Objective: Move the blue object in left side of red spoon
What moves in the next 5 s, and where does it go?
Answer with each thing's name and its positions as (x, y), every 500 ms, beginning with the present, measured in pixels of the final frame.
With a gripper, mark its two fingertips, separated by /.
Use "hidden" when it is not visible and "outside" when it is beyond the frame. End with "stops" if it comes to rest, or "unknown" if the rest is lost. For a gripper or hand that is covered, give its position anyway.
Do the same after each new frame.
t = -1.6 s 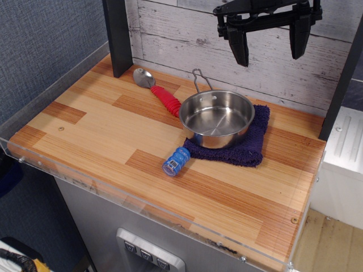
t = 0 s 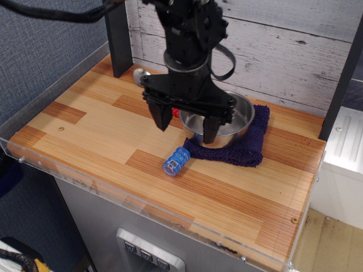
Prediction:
small blue bottle: (176, 162) (176, 162) (176, 162) (176, 162) (176, 162) (180, 160) (179, 141) (169, 104) (160, 84) (143, 83) (138, 90)
black robot gripper: (163, 131)/(208, 143) (156, 148)/(199, 162) (154, 160)/(192, 174) (159, 165)/(189, 175) (164, 169)/(187, 175) (169, 167)/(192, 173) (168, 150)/(192, 154) (159, 114)/(183, 115) (149, 95)/(173, 94) (134, 94)/(155, 92) (130, 101)/(150, 98)

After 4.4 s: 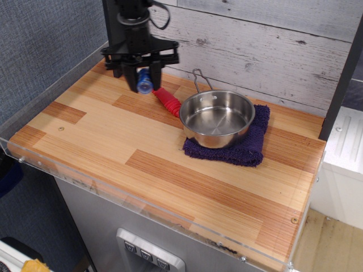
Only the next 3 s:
small blue bottle: (145, 82) (138, 90) (138, 92) (138, 92) (136, 92) stops
black robot gripper: (135, 92)/(157, 91) (129, 100)/(150, 98) (130, 103)/(150, 101) (122, 105)/(153, 100) (123, 105)/(158, 99) (130, 80)/(168, 74) (136, 69)/(174, 63)

